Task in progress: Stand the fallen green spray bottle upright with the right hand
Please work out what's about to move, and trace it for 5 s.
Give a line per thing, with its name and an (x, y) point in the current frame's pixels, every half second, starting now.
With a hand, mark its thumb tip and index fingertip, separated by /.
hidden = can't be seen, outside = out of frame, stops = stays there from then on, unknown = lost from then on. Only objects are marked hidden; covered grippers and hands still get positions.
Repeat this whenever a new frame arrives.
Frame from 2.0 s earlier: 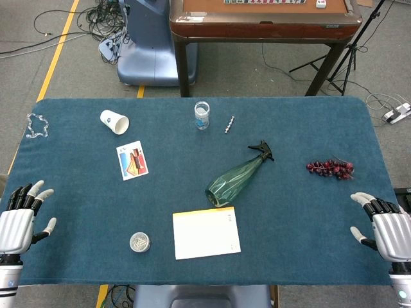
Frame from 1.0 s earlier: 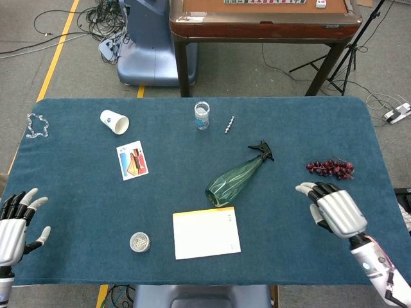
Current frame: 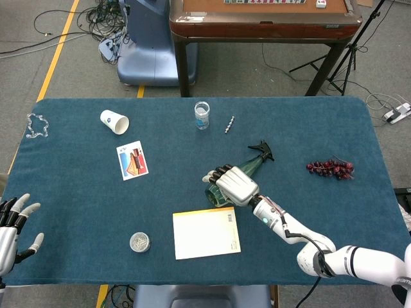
green spray bottle: (237, 178) (231, 172) (236, 167) (232, 168) (231, 167) (241, 160) (238, 158) (237, 160) (237, 160) (238, 167) (240, 178)
left robot hand: (42, 235)/(39, 205) (40, 236)/(37, 207) (44, 236)/(42, 207) (45, 236)/(43, 207) (40, 239)/(38, 210) (44, 239)/(42, 210) (40, 240)/(38, 211) (38, 242)/(36, 213) (39, 243)/(37, 214) (41, 242)/(39, 213) (43, 241)/(42, 213)
right robot hand: (222, 191)/(204, 180) (223, 210)/(204, 198) (250, 213)/(234, 203) (241, 200)/(229, 188) (235, 209)/(218, 200) (265, 181)/(256, 178) (265, 179)/(253, 158) (255, 181)/(241, 146) (255, 179)/(245, 144) (262, 188)/(247, 153) (269, 193)/(247, 162)

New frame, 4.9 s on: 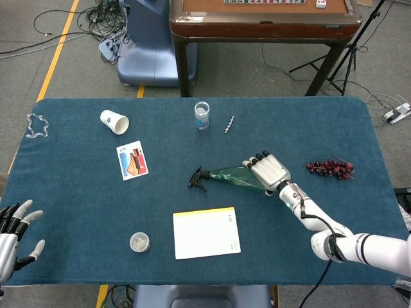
green spray bottle: (238, 178) (247, 178) (248, 176) (243, 173) (244, 172) (244, 172) (244, 172) (246, 175) (251, 176) (254, 177) (248, 173)
left robot hand: (43, 241)/(42, 212) (43, 242)/(42, 213) (42, 244)/(40, 215) (35, 244)/(32, 216) (35, 245)/(32, 217) (24, 249)/(20, 220) (20, 250)/(17, 222) (23, 249)/(20, 221) (29, 248)/(26, 219) (33, 248)/(30, 219) (32, 248)/(30, 220)
right robot hand: (266, 193)/(244, 163) (280, 194)/(259, 158) (286, 185)/(266, 148) (271, 178)/(254, 140) (247, 199)/(220, 166) (231, 190)/(212, 166) (227, 189)/(213, 170) (230, 189)/(219, 169) (238, 186)/(232, 164) (248, 180)/(248, 155) (246, 173)/(242, 157)

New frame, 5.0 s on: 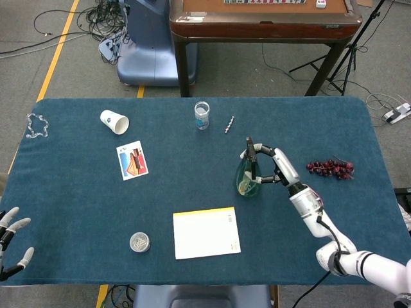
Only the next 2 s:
left robot hand: (32, 248)/(30, 220) (34, 248)/(31, 220) (36, 248)/(34, 219) (41, 242)/(40, 214) (51, 238)/(52, 209)
right robot hand: (246, 173)/(241, 157) (248, 177)/(243, 158) (256, 187)/(253, 145) (286, 198)/(283, 153) (342, 235)/(348, 188)

